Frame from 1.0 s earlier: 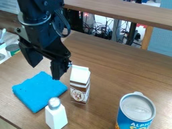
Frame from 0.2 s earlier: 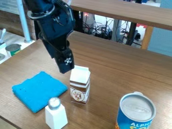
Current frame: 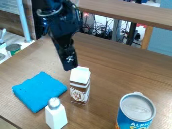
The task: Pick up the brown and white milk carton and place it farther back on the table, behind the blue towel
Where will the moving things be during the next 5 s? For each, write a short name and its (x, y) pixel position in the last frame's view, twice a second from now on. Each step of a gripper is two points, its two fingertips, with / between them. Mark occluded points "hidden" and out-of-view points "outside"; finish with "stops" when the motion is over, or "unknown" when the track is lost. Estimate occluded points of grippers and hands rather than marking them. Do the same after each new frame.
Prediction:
brown and white milk carton: (80, 85) (80, 85) (80, 85) (80, 85) (78, 84) (73, 80) (74, 59) (66, 43) (58, 42) (62, 48) (63, 48)
black robot gripper: (71, 69)/(63, 54) (80, 70)/(81, 54) (86, 75)/(91, 62) (80, 80)/(87, 67) (72, 83)/(80, 71) (67, 81)/(74, 70) (70, 59)/(72, 50) (66, 41)/(63, 35) (60, 40)/(50, 36) (64, 47)/(51, 44) (63, 47)/(50, 45)

